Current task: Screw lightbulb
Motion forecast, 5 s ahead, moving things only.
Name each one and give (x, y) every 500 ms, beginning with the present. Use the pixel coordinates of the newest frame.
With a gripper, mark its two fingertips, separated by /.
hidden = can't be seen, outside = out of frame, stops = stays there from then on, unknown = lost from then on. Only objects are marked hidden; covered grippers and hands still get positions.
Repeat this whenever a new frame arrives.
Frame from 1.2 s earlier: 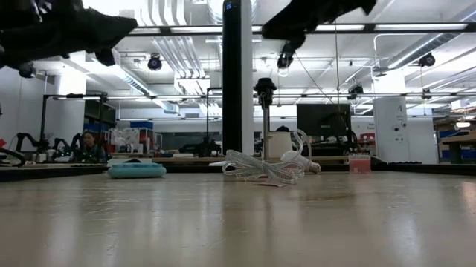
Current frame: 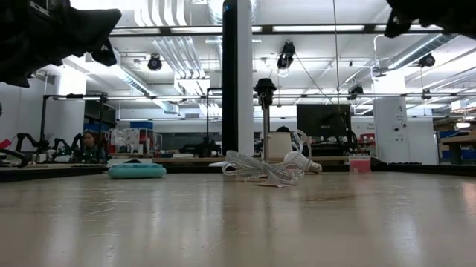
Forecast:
robot's left gripper: (117, 12)/(117, 12) (128, 31)/(128, 31) (137, 53)/(137, 53) (142, 74)/(142, 74) (144, 92)/(144, 92) (144, 106)/(144, 106) (144, 112)/(144, 112) (150, 107)/(150, 107) stops
robot's right gripper: outside (408, 15)/(401, 18) (404, 35)/(398, 38) stops

